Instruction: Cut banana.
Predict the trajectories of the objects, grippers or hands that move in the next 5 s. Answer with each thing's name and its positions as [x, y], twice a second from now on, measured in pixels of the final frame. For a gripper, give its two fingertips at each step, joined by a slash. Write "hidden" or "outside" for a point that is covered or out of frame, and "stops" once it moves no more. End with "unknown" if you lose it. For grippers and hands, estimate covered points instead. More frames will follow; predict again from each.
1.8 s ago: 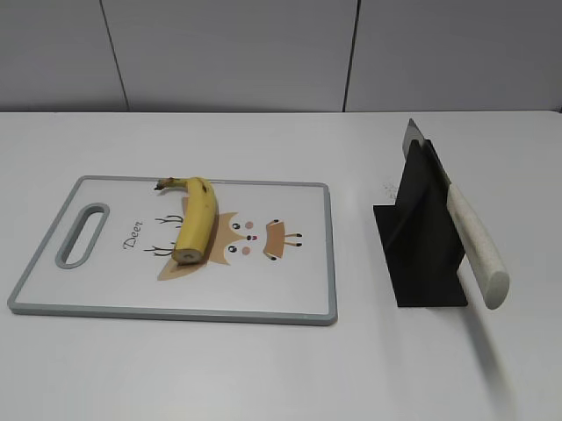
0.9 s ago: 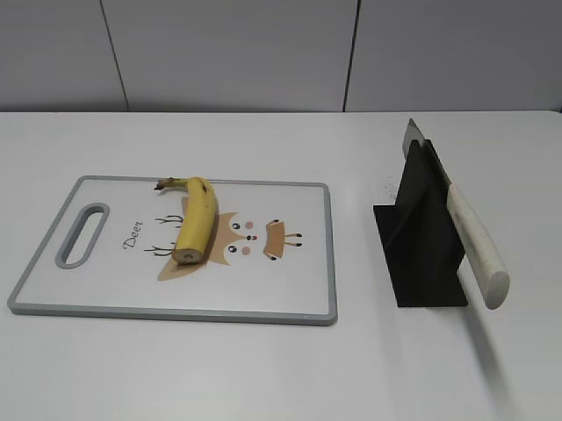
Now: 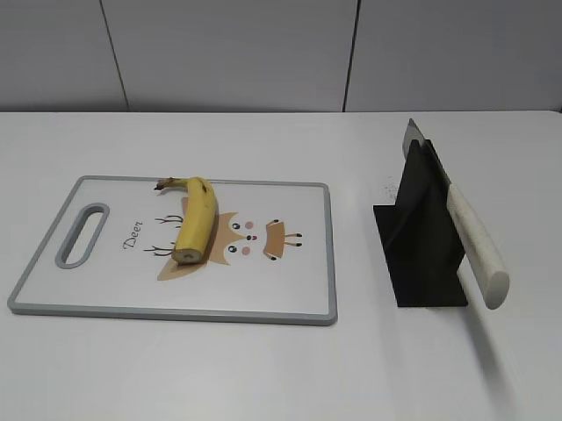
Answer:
robot's right gripper: outside outside outside outside [545, 217]/outside [475, 244]/[542, 239] [446, 259]/[504, 254] [441, 269]/[491, 265] [441, 276]/[476, 275] [454, 277]/[473, 277] [456, 266]/[476, 266]

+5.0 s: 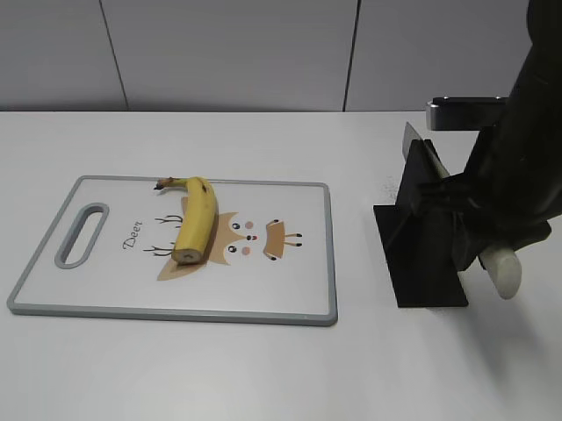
white-handled knife: [462, 209] [470, 199] [479, 188] [488, 166] [500, 136] [507, 106] [508, 76] [504, 55] [441, 29] [410, 12] [369, 16]
robot's right gripper: [457, 265]/[476, 265] [464, 246]/[484, 246] [472, 230]/[492, 230] [477, 204]/[498, 205] [492, 163]/[514, 164] [513, 116]/[536, 116] [515, 84]/[538, 84] [514, 85]/[536, 84] [467, 68]/[485, 62] [434, 46]/[447, 35] [414, 46]/[425, 34]

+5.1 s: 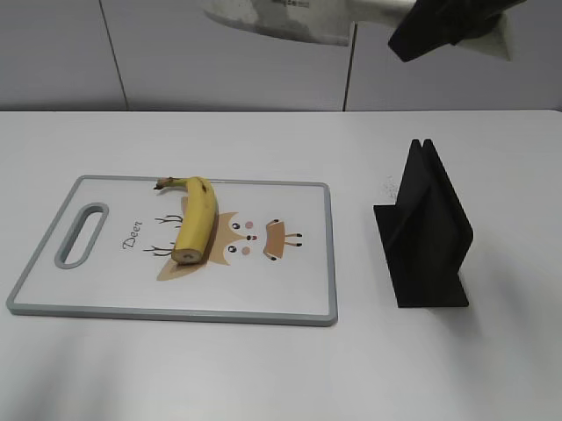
white-handled knife: [357, 18] [291, 56] [263, 81] [231, 95] [206, 108] [199, 102] [191, 103] [191, 108] [193, 111] [198, 121] [214, 154]
robot's left gripper: outside outside outside/[5, 46] [35, 29]/[38, 75] [59, 68]/[60, 104] [59, 100]/[59, 132] [73, 106]/[71, 138] [73, 117]/[71, 142] [75, 122]/[75, 132] [84, 135]/[84, 136] [118, 163]/[118, 163]
robot's right gripper: [398, 50]/[407, 38] [350, 91]/[355, 78] [330, 90]/[331, 78] [300, 114]/[299, 102] [286, 119]/[285, 108] [277, 113]/[276, 102] [272, 124]/[271, 114] [267, 122]/[265, 112] [268, 123]/[267, 113] [281, 130]/[280, 120] [309, 167]/[309, 157]

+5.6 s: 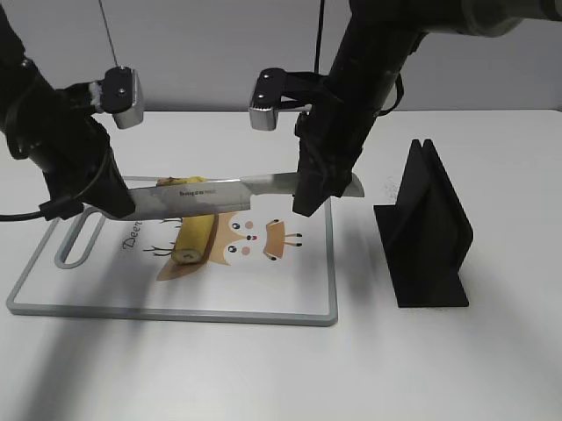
white-handled knife: [233, 194] [237, 202] [237, 213] [236, 224] [235, 233] [233, 236] [233, 236] [232, 216] [239, 197] [257, 182] [254, 132]
banana slice: [188, 253] [188, 253] [188, 253] [188, 253] [188, 253] [189, 252] [189, 251] [185, 233] [192, 214] [211, 199] [201, 146]
robot's left gripper: [127, 206]/[127, 206] [137, 217]/[136, 218] [135, 225]/[135, 226] [134, 235]/[134, 235] [137, 249]/[137, 249] [137, 252]/[137, 253] [138, 254]/[138, 254] [133, 233]/[133, 233] [126, 213]/[126, 216] [113, 169]/[113, 213] [38, 83]/[63, 128]
robot's right gripper: [306, 208]/[307, 198] [312, 222]/[313, 212] [310, 228]/[311, 218] [309, 239]/[310, 229] [306, 244]/[307, 233] [306, 253]/[307, 241] [305, 249]/[306, 238] [306, 225]/[307, 214] [306, 209]/[307, 197] [319, 197]/[320, 188] [318, 151]/[319, 140]

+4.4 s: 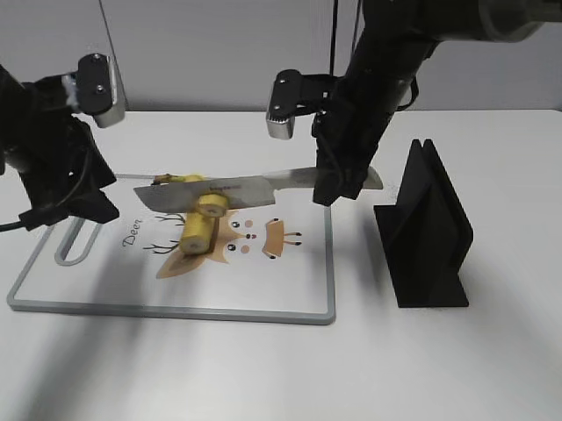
white-handled knife: [258, 189] [252, 138] [278, 90] [337, 102] [396, 113] [459, 125] [485, 142] [482, 155] [477, 204] [468, 223] [462, 228]
banana slice: [212, 205] [200, 153] [216, 96] [271, 92] [326, 88] [390, 87] [430, 102] [431, 117] [434, 143] [434, 151] [435, 150]
robot's left gripper: [117, 177]/[116, 220] [51, 90]/[71, 136] outside outside outside outside stops
robot's right gripper: [319, 200]/[319, 190] [318, 159]/[319, 148] [330, 123]/[337, 114] [359, 103]/[372, 98] [399, 138]/[415, 137] [459, 167]/[478, 168] [487, 189]/[507, 192] [481, 196]/[501, 198] [478, 242]/[497, 243] [475, 265]/[494, 267] [459, 272]/[479, 274]

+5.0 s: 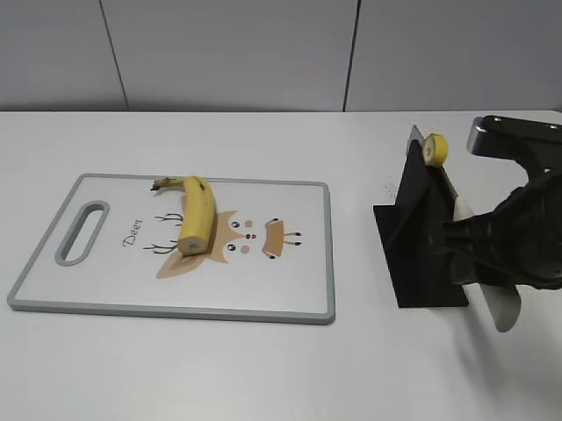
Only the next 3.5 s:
robot's right gripper: [457, 273]/[482, 276] [441, 255]/[514, 261] [534, 226]/outside outside outside outside stops

